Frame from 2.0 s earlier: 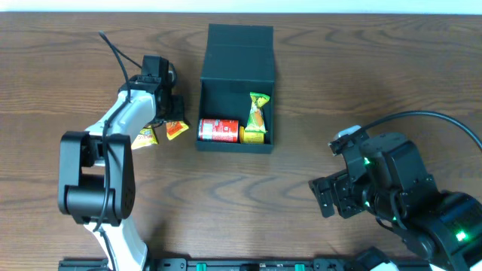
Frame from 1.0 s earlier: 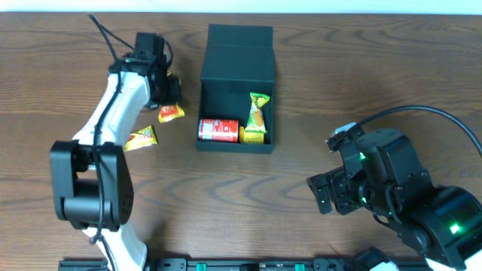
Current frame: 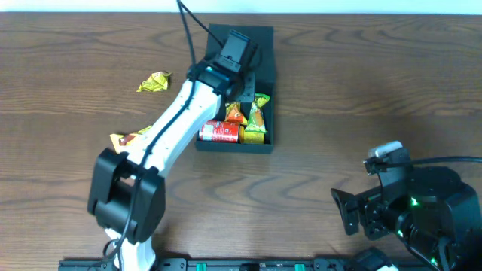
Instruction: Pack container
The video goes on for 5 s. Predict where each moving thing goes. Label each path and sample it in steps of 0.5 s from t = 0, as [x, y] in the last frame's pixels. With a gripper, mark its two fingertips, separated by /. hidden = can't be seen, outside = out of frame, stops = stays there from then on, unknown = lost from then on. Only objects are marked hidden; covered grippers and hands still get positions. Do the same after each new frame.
robot's left gripper: [238, 88]/[245, 89] [227, 90]/[228, 90] [225, 103]/[225, 103] [230, 104]/[231, 104] [239, 107]/[240, 107] [233, 80]/[234, 80] [154, 40]/[156, 40] [148, 76]/[149, 76] [143, 74]/[164, 76] [153, 71]/[174, 77] [152, 66]/[172, 73]

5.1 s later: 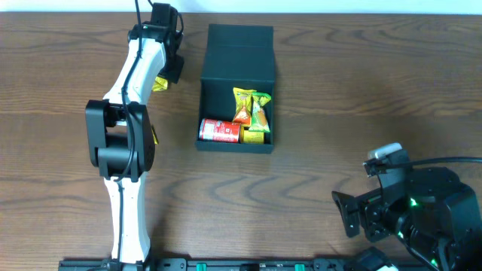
crumpled yellow snack packet: [154, 82] [154, 82] [154, 82] [155, 82] [155, 83] hidden hidden [224, 77] [221, 97] [220, 105] [219, 106]
robot's left gripper: [152, 67]/[171, 75] [154, 73]/[170, 81] [154, 70]/[168, 77] [160, 74]/[165, 76] [158, 79]/[158, 79] [181, 49]/[181, 50] [230, 74]/[230, 75] [229, 61]/[229, 61] [216, 75]/[217, 75] [215, 89]/[215, 89] [217, 90]/[217, 89]
robot's right gripper: [334, 194]/[381, 176] [334, 194]/[381, 176] [334, 194]/[381, 176] [334, 194]/[380, 175] [333, 192]/[380, 173] [341, 185]/[390, 169] [364, 181]/[421, 165] [368, 188]/[425, 171] [368, 190]/[424, 173] stops

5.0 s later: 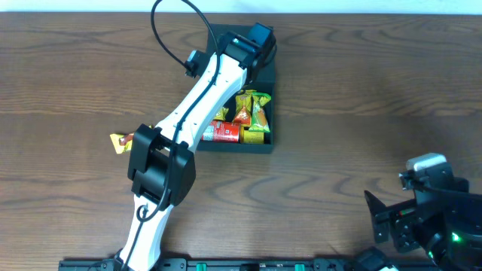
robot's left gripper: [217, 90]/[217, 89] [213, 87]/[213, 86] [212, 98]/[215, 95] [207, 104]/[220, 91] [209, 62]/[224, 59] [192, 79]/[193, 80] [110, 99]/[111, 99] [124, 160]/[136, 160] [127, 152]/[156, 155] [110, 129]/[145, 143] [127, 132]/[146, 159]

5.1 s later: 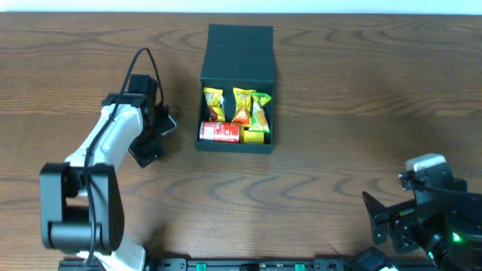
robot's left gripper: [129, 132]/[146, 159] [122, 134]/[138, 157] [132, 141]/[139, 151] [135, 144]/[139, 148] [150, 125]/[151, 126] [196, 70]/[198, 70] [235, 88]/[235, 88] [227, 104]/[227, 104] [226, 105]/[227, 105] [226, 113]/[227, 113] [221, 112]/[236, 113]
robot's right gripper: [364, 194]/[419, 176] [365, 192]/[420, 175] [364, 192]/[420, 175] [367, 190]/[423, 174] [371, 188]/[429, 173] stops

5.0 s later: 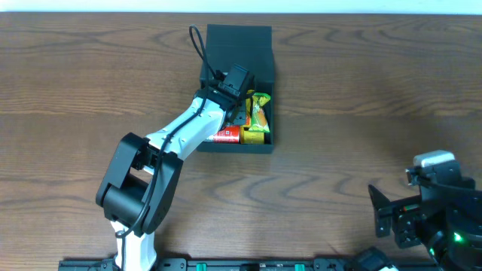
robot's left gripper: [221, 113]/[236, 113] [227, 94]/[241, 96] [234, 93]/[234, 93] [231, 106]/[232, 106] [232, 104]/[233, 104] [231, 109]/[232, 110] [233, 89]/[234, 89] [228, 106]/[229, 106] [226, 114]/[227, 115] [233, 87]/[233, 87] [172, 51]/[173, 51]
robot's right gripper: [370, 187]/[427, 173] [369, 188]/[425, 173] [368, 188]/[425, 173] [368, 188]/[425, 173] [368, 188]/[425, 173] [368, 188]/[425, 173] [368, 188]/[425, 173] [368, 188]/[425, 173] [368, 187]/[425, 173] [367, 173]/[421, 160] [329, 89]/[329, 89]

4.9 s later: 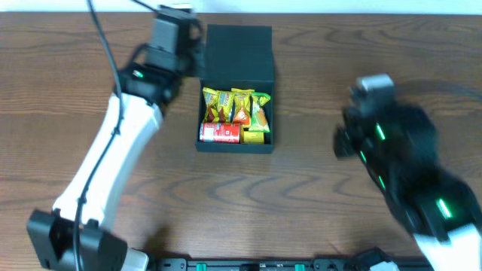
dark box lid: [239, 53] [239, 53] [239, 53] [239, 53] [239, 53] [239, 53] [238, 51] [238, 46] [236, 39] [237, 43] [237, 76]
robot's left gripper: [185, 48]/[186, 48] [177, 61]/[177, 61] [193, 68]/[193, 68] [195, 61]/[200, 57] [197, 64]/[197, 63] [203, 71]/[203, 71] [203, 59]/[204, 58] [198, 48]/[199, 47] [203, 42]/[203, 42] [205, 36]/[205, 36] [209, 49]/[209, 49]
robot's right gripper: [339, 103]/[339, 103] [308, 68]/[308, 68] [282, 70]/[282, 70] [276, 74]/[276, 74] [278, 76]/[278, 76] [271, 75]/[271, 75] [269, 65]/[269, 65] [269, 56]/[269, 56] [266, 53]/[266, 53] [265, 53]/[265, 53] [263, 63]/[263, 63]

